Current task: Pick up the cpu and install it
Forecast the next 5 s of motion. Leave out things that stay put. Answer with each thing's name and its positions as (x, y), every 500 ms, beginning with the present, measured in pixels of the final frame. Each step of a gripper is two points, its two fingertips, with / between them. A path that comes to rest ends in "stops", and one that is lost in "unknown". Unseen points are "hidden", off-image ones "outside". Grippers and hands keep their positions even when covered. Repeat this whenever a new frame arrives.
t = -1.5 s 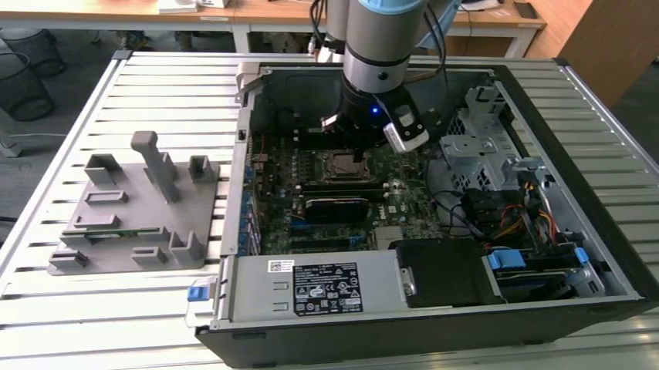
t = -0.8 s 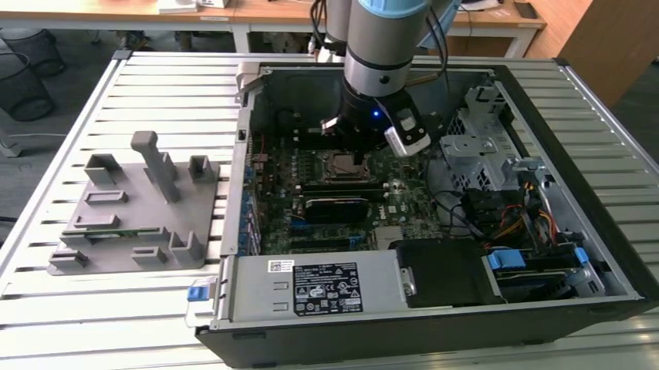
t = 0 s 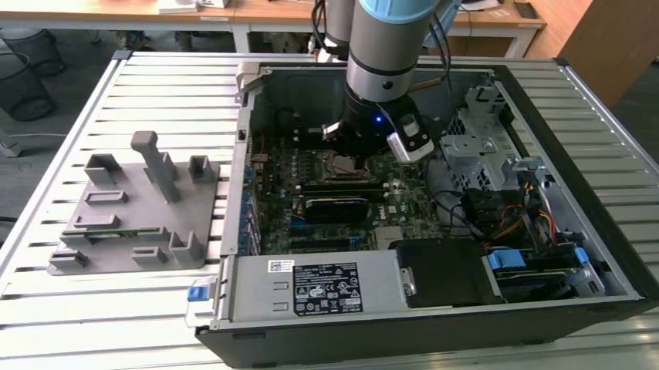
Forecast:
gripper: (358, 170)/(358, 170) (358, 171)/(358, 171) (358, 173)/(358, 173) (353, 174)/(352, 174) (351, 174)/(350, 174) (349, 174)/(348, 174) (347, 175)/(346, 175) (343, 176)/(343, 176) (339, 177)/(338, 177) (337, 180)/(337, 180) (336, 183)/(336, 183)

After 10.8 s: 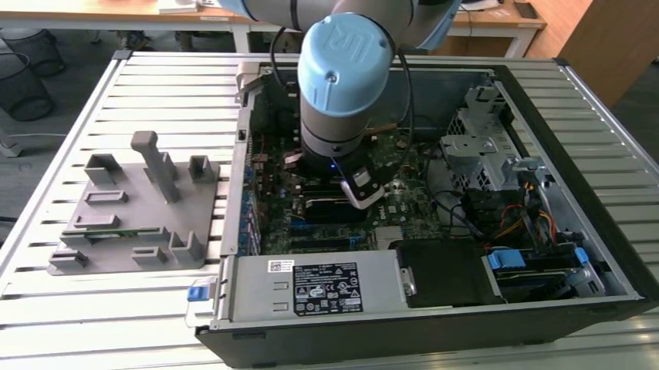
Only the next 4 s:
gripper: (323, 184)/(323, 184) (323, 183)/(322, 183) (322, 183)/(321, 183) (321, 183)/(321, 183) (321, 182)/(321, 182) (321, 181)/(321, 181) (321, 177)/(321, 177) (321, 173)/(321, 173) (321, 169)/(321, 169)

